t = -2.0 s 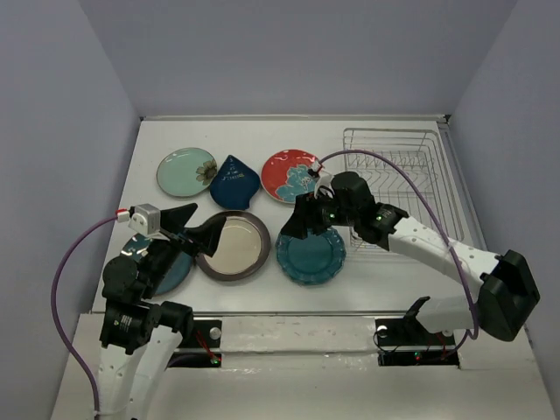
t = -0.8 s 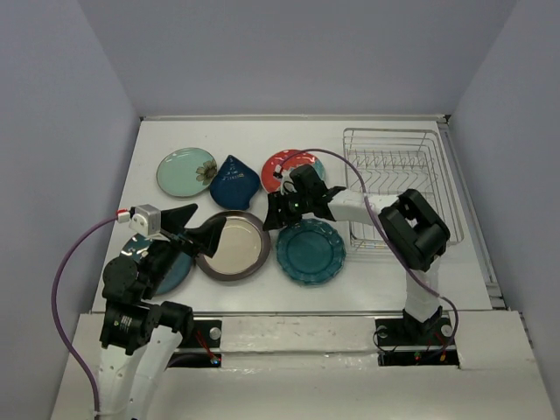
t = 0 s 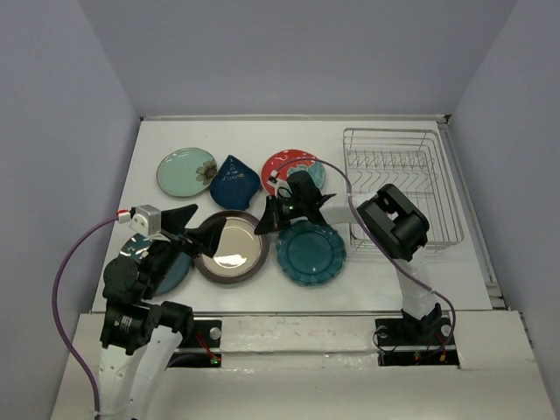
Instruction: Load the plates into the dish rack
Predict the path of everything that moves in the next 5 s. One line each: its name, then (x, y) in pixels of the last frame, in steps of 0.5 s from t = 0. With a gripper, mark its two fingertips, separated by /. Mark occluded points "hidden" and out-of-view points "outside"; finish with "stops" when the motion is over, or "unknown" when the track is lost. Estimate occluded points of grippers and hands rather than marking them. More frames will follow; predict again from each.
cream plate with grey-brown rim: (232, 247) (240, 224) (358, 128) (443, 144) (449, 145) (447, 144) (465, 120) (446, 153) (430, 158) stops
robot's left gripper: (197, 204)/(224, 216) (195, 204)/(222, 216) (194, 207)/(221, 221) (194, 215)/(220, 232) (195, 218)/(220, 235) (196, 219)/(220, 236) (196, 219)/(220, 236) (195, 219)/(220, 235) (201, 217)/(225, 232) (245, 229)/(261, 231) (261, 247)/(279, 245)
robot's right gripper: (256, 233)/(256, 233) (264, 218)/(264, 218) (391, 136)/(391, 136) (465, 154)/(465, 154) (482, 144)/(482, 145) (474, 144)/(475, 144) (493, 119)/(493, 120) (474, 148)/(475, 148) (448, 152)/(451, 151) (442, 142)/(470, 151) (416, 146)/(439, 158)

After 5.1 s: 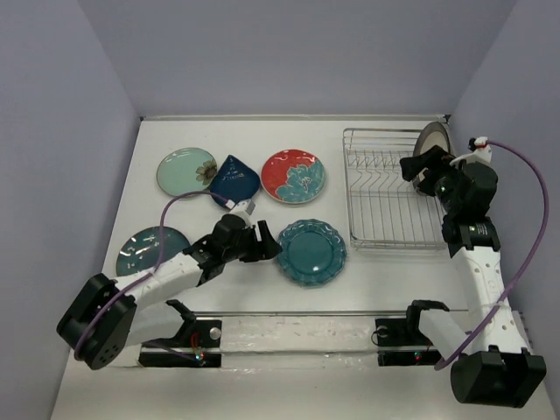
teal scalloped plate: (311, 252) (310, 252) (309, 251) (283, 245) (283, 233) (289, 237) (332, 169) (403, 127) (431, 129) (415, 151) (413, 163)
robot's left gripper: (264, 250)/(281, 248) (278, 253)/(291, 252) (286, 244)/(286, 244) (250, 237)/(251, 237) (249, 225)/(250, 225) (257, 224)/(259, 225) (230, 207)/(253, 214) (225, 218)/(249, 229) (228, 221)/(251, 232) (228, 221)/(251, 232) (231, 221)/(255, 231)
robot's right gripper: (404, 158)/(425, 169) (389, 180)/(407, 187) (383, 185)/(401, 190) (325, 218)/(338, 211) (307, 226)/(319, 218) (306, 233)/(306, 232) (340, 176)/(343, 176) (421, 128)/(426, 129) (442, 137)/(446, 137) (425, 159)/(429, 159) (418, 165)/(423, 166)

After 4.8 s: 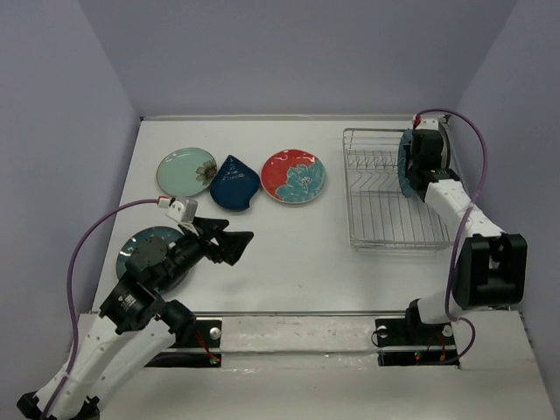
navy leaf-shaped plate: (235, 184) (235, 184) (235, 184) (235, 184) (235, 184) (235, 187) (235, 189) (241, 202) (253, 212) (268, 219) (336, 155)
robot's left gripper: (229, 221)/(252, 232) (233, 221)/(258, 229) (235, 227)/(259, 225) (215, 216)/(237, 203) (210, 209)/(228, 195) (217, 204)/(224, 198) (215, 196)/(215, 196) (206, 205)/(206, 205) (226, 222)/(226, 222) (236, 228)/(238, 227) (223, 201)/(242, 202)
robot's right gripper: (420, 166)/(424, 166) (413, 160)/(437, 165) (403, 138)/(433, 149) (336, 199)/(359, 198) (326, 215)/(347, 211) (324, 219)/(343, 214) (320, 221)/(338, 216) (291, 232)/(306, 227) (264, 228)/(279, 224) (271, 221)/(274, 221) (331, 159)/(337, 159)

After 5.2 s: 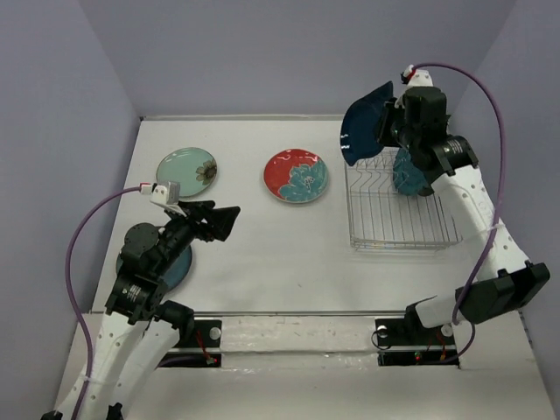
navy leaf-shaped plate: (367, 125) (375, 146) (374, 152) (363, 157) stops
red plate with teal flower: (296, 176) (296, 176) (296, 176) (296, 176) (296, 176) (296, 176) (296, 176) (297, 176) (288, 187) (276, 208) (280, 222)
robot's left gripper: (215, 201)/(239, 207) (219, 211)/(244, 218) (218, 211)/(243, 218) (218, 211)/(243, 218) (221, 211)/(247, 216) (232, 211)/(252, 207) (249, 196)/(267, 188) (264, 181)/(273, 176) (263, 176)/(263, 176) (243, 210)/(243, 210) (246, 214)/(246, 214)
robot's right gripper: (375, 128)/(382, 128) (386, 143)/(392, 142) (384, 150)/(390, 149) (365, 157)/(371, 156) (354, 158)/(378, 153) (359, 160)/(387, 160) (329, 209)/(348, 204) (329, 221)/(346, 216) (325, 223)/(342, 218) (316, 217)/(334, 215) (305, 224)/(322, 223)

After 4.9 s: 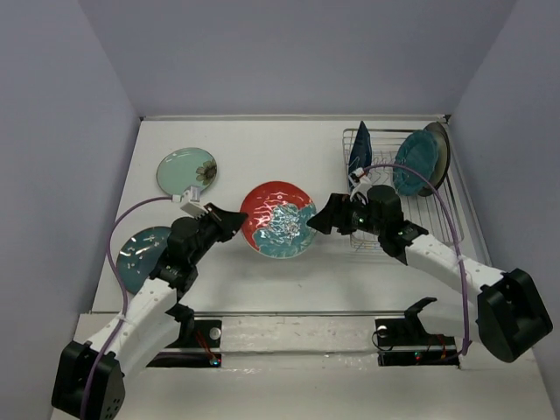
red plate with teal flower: (278, 220) (292, 229) (303, 212) (388, 156) (403, 144) (387, 154) (376, 159) stops
robot's left gripper: (245, 213)/(245, 213) (255, 222)/(256, 222) (240, 196)/(259, 196) (215, 203)/(241, 207) (215, 204)/(241, 209) (215, 204)/(241, 209) (215, 205)/(242, 208) (214, 204)/(239, 202) (180, 202)/(198, 184) (159, 200)/(172, 181) (169, 191)/(175, 180)
robot's right gripper: (307, 222)/(324, 221) (305, 225)/(307, 225) (326, 203)/(327, 203) (409, 157)/(410, 158) (423, 142)/(424, 143) (405, 147)/(407, 147) (388, 151)/(395, 151) (382, 139)/(408, 146) (351, 178)/(368, 178) (343, 185)/(354, 182) (341, 188)/(351, 184)

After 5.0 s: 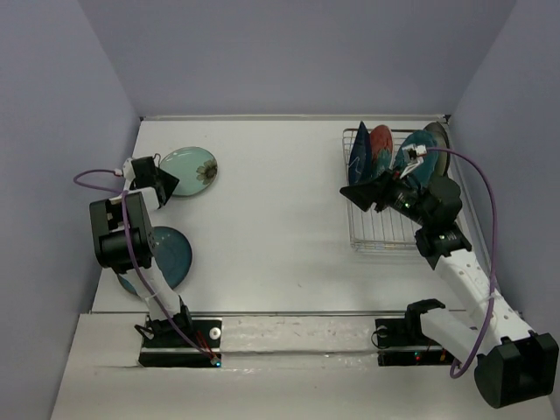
light green plate with flower: (188, 171) (197, 162) (211, 159) (248, 178) (263, 189) (346, 140) (424, 116) (422, 132) (408, 153) (403, 161) (405, 163)
robot's left gripper: (169, 191)/(175, 180) (175, 177)/(175, 177) (186, 172)/(186, 172) (220, 187)/(220, 187) (227, 196)/(229, 194) (219, 196)/(237, 199) (232, 215)/(253, 225) stops
robot's right gripper: (341, 188)/(351, 184) (339, 185)/(348, 182) (290, 194)/(304, 191) (278, 193)/(294, 193) (280, 194)/(281, 194) (370, 142)/(372, 142) (448, 122)/(452, 123) (432, 145)/(435, 146) (419, 160)/(422, 161) (411, 169)/(414, 169) (414, 134)/(439, 143)

